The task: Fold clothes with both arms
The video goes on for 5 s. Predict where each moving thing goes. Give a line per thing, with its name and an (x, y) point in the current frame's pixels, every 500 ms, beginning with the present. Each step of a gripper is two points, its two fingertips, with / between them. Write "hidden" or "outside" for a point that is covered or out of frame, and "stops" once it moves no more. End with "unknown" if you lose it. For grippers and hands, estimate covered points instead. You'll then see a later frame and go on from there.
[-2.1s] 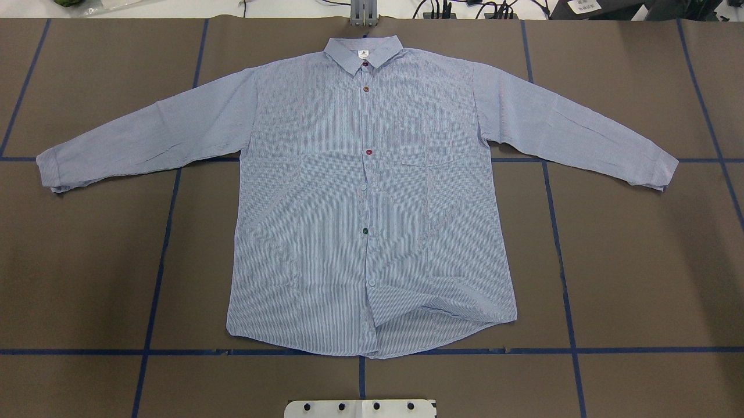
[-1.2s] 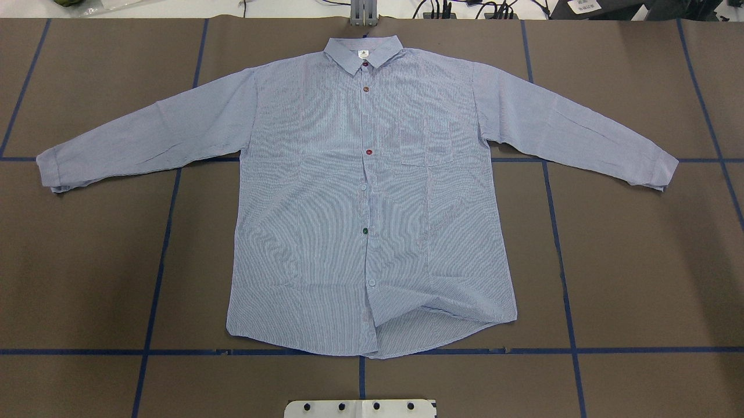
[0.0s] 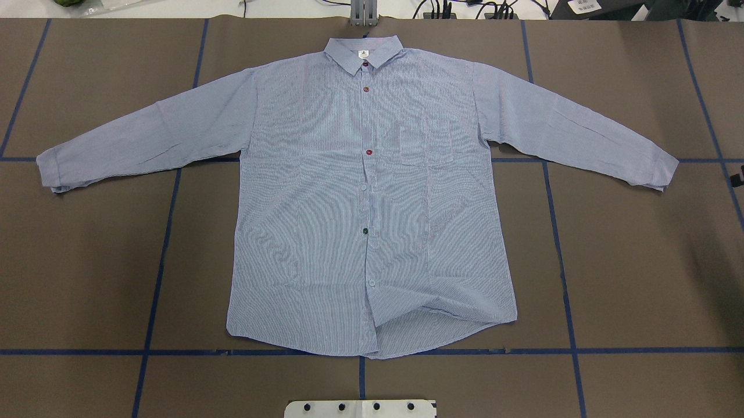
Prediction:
blue striped shirt: (364, 189) (364, 189) (364, 189) (364, 189) (364, 189) (364, 189) (364, 189) (364, 189) (364, 188) (353, 190) (346, 192)
robot's right gripper: (734, 182)/outside (680, 181)/(718, 182) (658, 183)/(692, 183) (654, 186)/(683, 186) (655, 188)/(676, 188) (654, 189)/(674, 189) (654, 187)/(668, 187) (661, 177)/(661, 177) (662, 129)/(662, 129) (565, 63)/(565, 63) (459, 28)/(460, 28)

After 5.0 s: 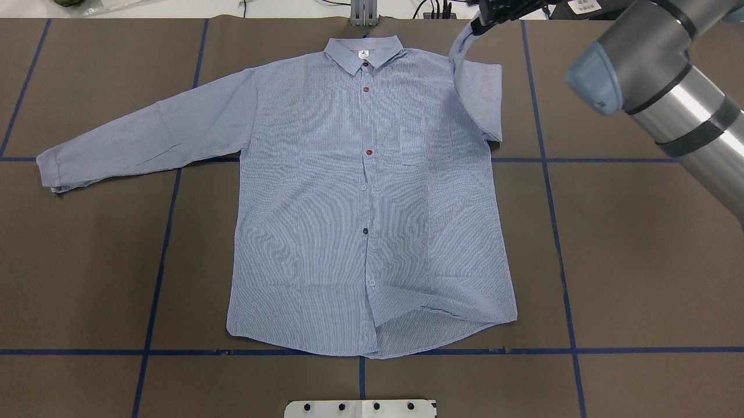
robot's right gripper: (469, 29)/(469, 29) (384, 39)/(384, 39) (354, 68)/(354, 68) (314, 92)/(315, 92) (290, 113)/(312, 103) (275, 119)/(316, 105) (302, 114)/(343, 112) (319, 117)/(357, 122) (318, 119)/(354, 123) (315, 121)/(348, 125) (302, 120)/(336, 124)

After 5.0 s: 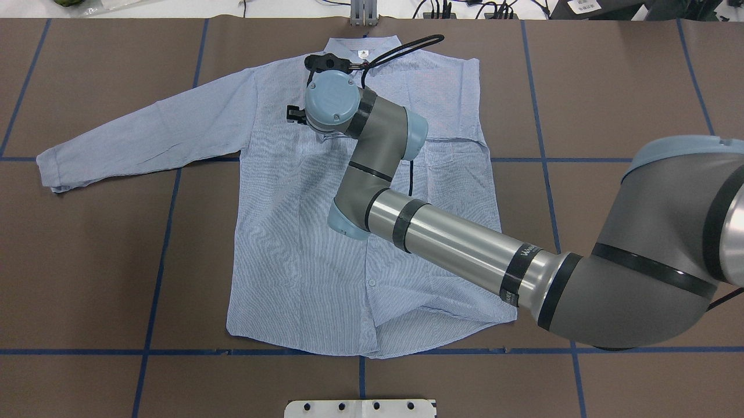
robot's left gripper: outside outside outside outside outside outside/(13, 136) (21, 173)/(57, 161) (23, 179)/(54, 168) (35, 173)/(50, 168) (45, 169)/(45, 169) (57, 168)/(58, 167)
robot's right gripper: (304, 121)/(338, 124) (291, 118)/(320, 121) (275, 122)/(298, 123) (221, 111)/(252, 113) (192, 98)/(246, 103) (249, 91)/(305, 98) (325, 79)/(381, 83) (338, 73)/(394, 77) (341, 75)/(397, 79) (344, 76)/(399, 80) (374, 78)/(429, 81)

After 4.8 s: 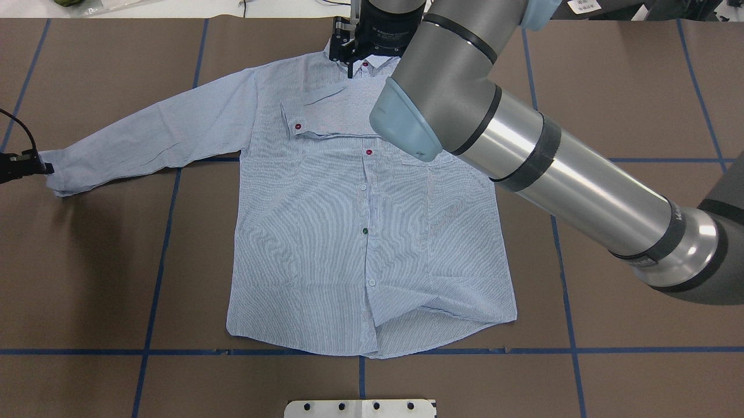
blue striped shirt: (343, 194) (347, 195) (354, 196) (362, 197) (367, 200) stops
robot's left gripper: (51, 169)/(51, 169) (73, 146)/(74, 146) (137, 80)/(137, 80) (227, 29)/(227, 29) (315, 39)/(315, 38) (347, 53)/(347, 53) (367, 53)/(367, 53) (386, 52)/(386, 52) (398, 66)/(398, 65) (419, 101)/(420, 101) (434, 144)/(461, 123)
robot's right gripper: (354, 75)/(410, 79) (422, 83)/(475, 86) (523, 80)/(575, 78) (630, 88)/(678, 80) (676, 96)/(721, 88) (683, 104)/(728, 96) (684, 106)/(729, 98) (686, 109)/(731, 101) stops

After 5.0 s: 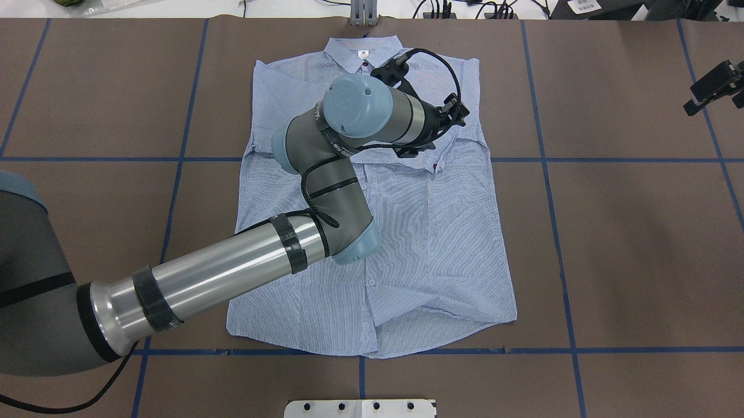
robot's left gripper: (435, 142)/(458, 123) (410, 151)/(448, 125) (331, 166)/(374, 145) (250, 179)/(295, 164) (228, 185)/(273, 172) stops
robot's right gripper: (689, 111)/(734, 104) (690, 126)/(736, 121) (634, 165)/(683, 164) (548, 230)/(595, 225) (506, 279)/(551, 274) (490, 287)/(532, 282) (489, 296)/(527, 291) (492, 299)/(525, 296) (497, 304)/(522, 301) stops

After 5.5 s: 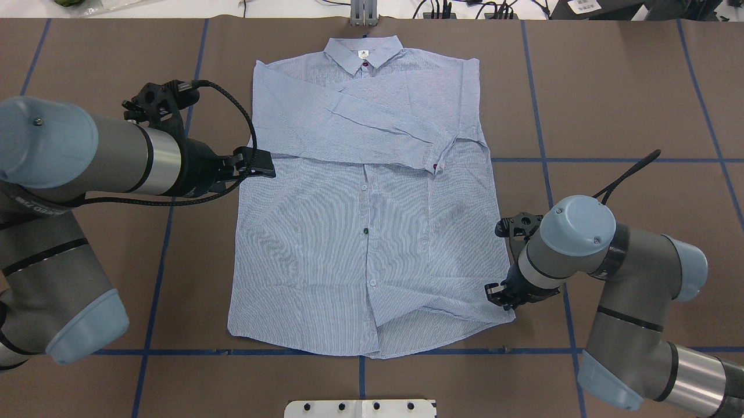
robot's left gripper: (227, 185)/(272, 171) (225, 185)/(270, 172) (215, 223)/(260, 212) (227, 295)/(271, 284) (226, 303)/(266, 294) (227, 303)/(260, 296) (225, 305)/(254, 299) (227, 306)/(249, 301) (230, 306)/(247, 303) (240, 305)/(240, 305) (237, 303)/(238, 303)
robot's right gripper: (502, 306)/(512, 305) (505, 305)/(505, 305) (498, 300)/(498, 300) (492, 294)/(492, 294) (493, 288)/(493, 288) (494, 285)/(495, 285) (495, 284)/(495, 284) (495, 283)/(495, 283) (496, 282)/(496, 282) stops

